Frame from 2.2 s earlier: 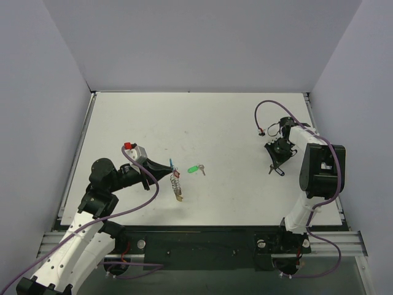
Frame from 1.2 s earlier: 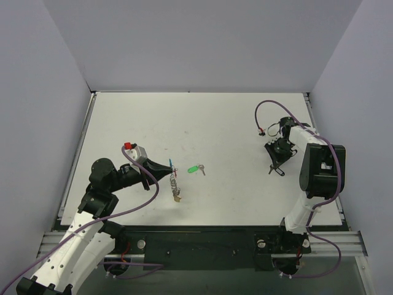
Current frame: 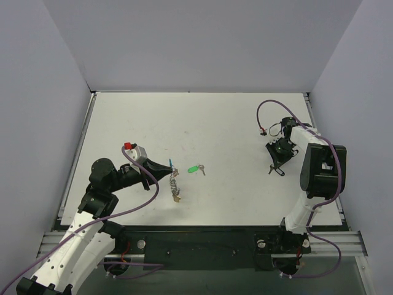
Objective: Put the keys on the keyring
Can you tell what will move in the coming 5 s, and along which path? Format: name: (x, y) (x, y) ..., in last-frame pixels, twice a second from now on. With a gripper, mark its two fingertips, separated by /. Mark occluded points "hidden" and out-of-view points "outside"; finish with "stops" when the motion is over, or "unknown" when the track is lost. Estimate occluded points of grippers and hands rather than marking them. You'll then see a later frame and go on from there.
keyring with small rings and coloured tags: (174, 182) (174, 182) (174, 182) (175, 182) (178, 180) (181, 178) (189, 178) (192, 183) (189, 185) stops
silver key with black tag: (277, 170) (277, 170) (277, 165) (275, 160) (259, 165) (243, 171) (228, 175) (212, 178) (205, 178) (203, 179) (199, 180)
robot's left gripper: (172, 169)/(172, 169) (172, 169)/(172, 169) (172, 169)/(172, 169) (171, 169)/(171, 169) (172, 171)/(172, 171) (171, 165)/(171, 165) (186, 163)/(186, 163) (188, 169)/(188, 169) (190, 175)/(190, 175) (189, 175)/(189, 175) (184, 175)/(184, 175)
robot's right gripper: (276, 168)/(278, 167) (276, 167)/(277, 167) (277, 164)/(278, 164) (276, 157)/(278, 156) (272, 148)/(272, 147) (251, 153)/(251, 151) (228, 174)/(227, 172) (210, 175)/(210, 172) (204, 174)/(204, 172) (203, 174)/(202, 172) (198, 176)/(198, 174)

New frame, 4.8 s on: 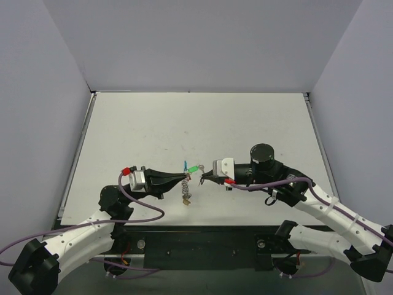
silver key with black tag: (201, 180) (195, 180) (192, 181) (192, 181) (192, 181) (191, 181) (191, 182) stops
robot's right gripper: (201, 177)/(201, 174) (194, 177)/(194, 175) (192, 177)/(192, 174) (191, 177)/(192, 174) (192, 177)/(192, 175) (191, 178)/(191, 175) (191, 178)/(191, 175) (191, 178)/(191, 176) (190, 178)/(190, 176) (189, 180)/(189, 177) (188, 182)/(188, 179)

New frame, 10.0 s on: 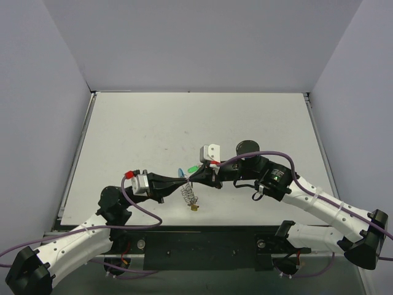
keyring with small rings and coloured tags: (189, 191) (189, 191) (189, 191) (189, 192) (190, 191) (190, 191) (189, 191) (189, 190) (188, 188) (185, 184) (183, 180)
silver key with black tag: (191, 184) (192, 184) (192, 184) (193, 184) (192, 184) (192, 183) (192, 183) (192, 182) (190, 181) (187, 177) (185, 176)
robot's left gripper: (186, 180)/(186, 180) (187, 180)/(187, 180) (187, 180)/(187, 180) (187, 180)/(187, 180) (187, 180)/(187, 180) (187, 179)/(187, 179) (187, 178)/(187, 178) (186, 177)/(186, 177) (184, 174)/(184, 174) (183, 169)/(183, 169) (179, 165)/(179, 165)

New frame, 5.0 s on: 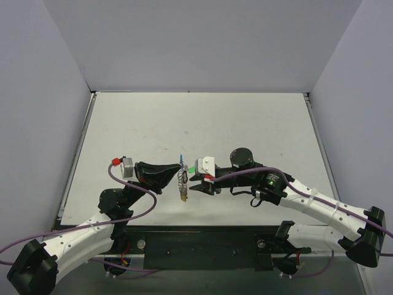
keyring with small rings and coloured tags: (183, 180) (184, 185) (190, 188) (191, 193) (191, 192) (189, 189) (199, 191) (218, 192) (220, 185) (224, 185) (227, 186)
silver key with black tag: (185, 176) (188, 179) (193, 186) (193, 187) (193, 186) (193, 186) (204, 188) (225, 188) (229, 182) (228, 179) (227, 177)
robot's left gripper: (179, 165)/(179, 165) (181, 171)/(181, 171) (187, 177)/(187, 177) (188, 178)/(188, 178) (189, 178)/(189, 178) (188, 176)/(188, 176) (183, 174)/(185, 180) (190, 169)/(195, 181) (206, 171)/(210, 181) (213, 170)/(217, 177) (218, 173)/(221, 179)
robot's right gripper: (189, 186)/(189, 179) (199, 180)/(199, 167) (195, 179)/(195, 174) (193, 179)/(193, 175) (191, 180)/(191, 176) (190, 178)/(190, 176) (198, 181)/(198, 179) (228, 183)/(227, 181) (229, 175)/(229, 173) stops

